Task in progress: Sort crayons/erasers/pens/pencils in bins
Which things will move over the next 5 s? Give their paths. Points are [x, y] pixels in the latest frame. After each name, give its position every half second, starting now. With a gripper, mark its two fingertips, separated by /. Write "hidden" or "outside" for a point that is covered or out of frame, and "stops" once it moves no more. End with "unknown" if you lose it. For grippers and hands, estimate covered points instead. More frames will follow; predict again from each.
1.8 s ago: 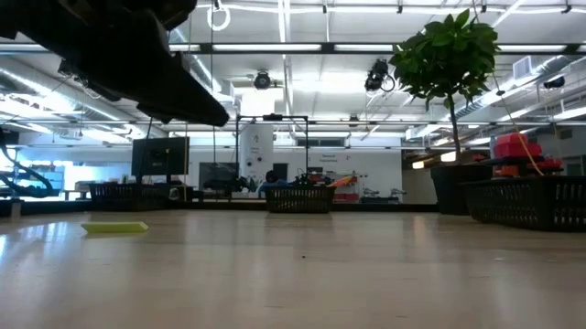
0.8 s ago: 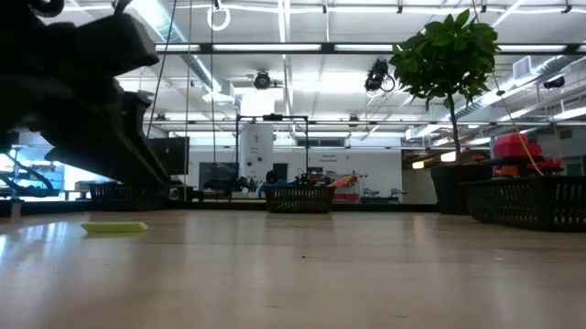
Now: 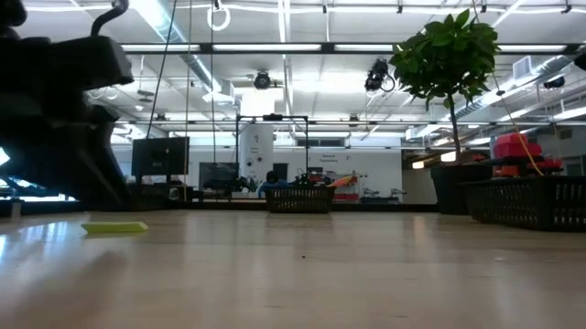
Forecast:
yellow eraser: [114, 227] [123, 226] [131, 226] [139, 226] [182, 226] [224, 227] [230, 227] [229, 227] [226, 226] [223, 226] [221, 226]
robot's left gripper: [129, 196]/[118, 205] [119, 211]/[107, 223] [119, 227]/[108, 236] [137, 211]/[124, 225] [156, 209]/[146, 224] [216, 225]/[212, 235] [270, 241]/[268, 256] [259, 252]/[257, 265] [238, 237]/[236, 241] [209, 229]/[208, 230] [203, 188]/[200, 195]
robot's right gripper: outside outside outside outside outside outside [566, 98]/[538, 107] [572, 94]/[542, 104] stops

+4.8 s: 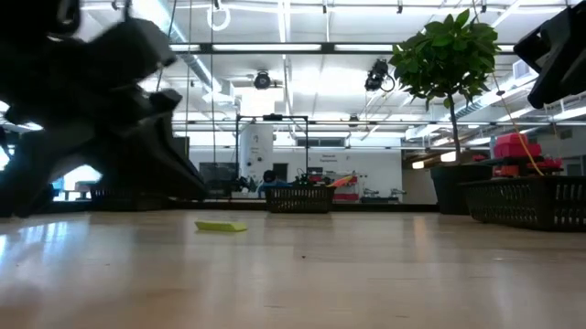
yellow eraser: [221, 226] [221, 226] [223, 226] [224, 225] [218, 224] [227, 192] [267, 98] [286, 50] [281, 48] stops
robot's left gripper: [207, 194]/[205, 197] [224, 209]/[218, 220] [231, 230]/[225, 238] [225, 240]/[221, 242] [231, 224]/[227, 225] [233, 203]/[229, 203] [295, 68]/[295, 57] [298, 49]/[296, 34] [293, 47]/[291, 30] stops
robot's right gripper: [569, 93]/[540, 103] [559, 93]/[532, 102] [532, 104]/[509, 111] [478, 109]/[462, 113] [487, 113]/[470, 120] [483, 111]/[466, 118] outside/[442, 11] outside [290, 2]/outside [300, 39]/[285, 31] [293, 61]/[282, 53]

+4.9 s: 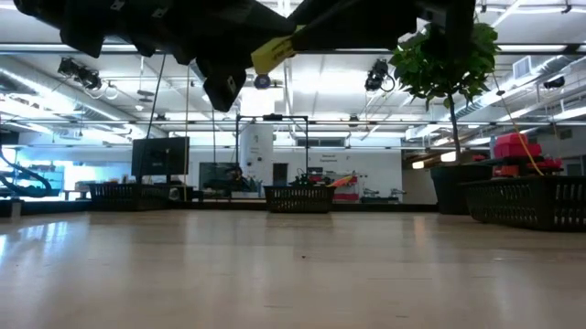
yellow eraser: [279, 50] [277, 50] [275, 48] [322, 65] [491, 82] hidden hidden hidden hidden hidden hidden
robot's left gripper: [292, 46]/[289, 30] [291, 46]/[289, 30] [291, 46]/[288, 30] [272, 101]/[268, 89] [232, 172]/[229, 171] [232, 172]/[229, 170] [232, 172]/[229, 171] [231, 172]/[228, 171] [238, 146]/[237, 144] outside [222, 22]/[222, 21]
robot's right gripper: [291, 52]/[280, 43] [294, 59]/[282, 53] [292, 49]/[289, 48] [335, 64]/[331, 63] [483, 92]/[477, 89] outside outside outside outside [479, 64]/[475, 62] [436, 69]/[435, 69]

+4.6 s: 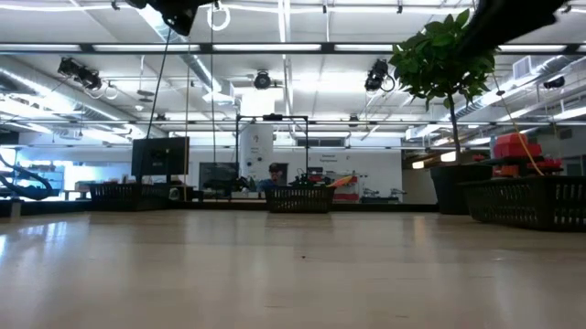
robot's left gripper: outside [214, 50]/[213, 49] [166, 44]/[166, 43] [147, 51]/[147, 50] [141, 61]/[140, 60] [142, 73]/[139, 70] [142, 64]/[140, 61] stops
robot's right gripper: [458, 62]/[456, 61] [435, 79]/[434, 79] [435, 53]/[434, 54] [448, 78]/[447, 79] [453, 97]/[452, 98] [459, 98]/[458, 99] [456, 87]/[455, 88] [453, 96]/[453, 97] [451, 103]/[450, 104] stops

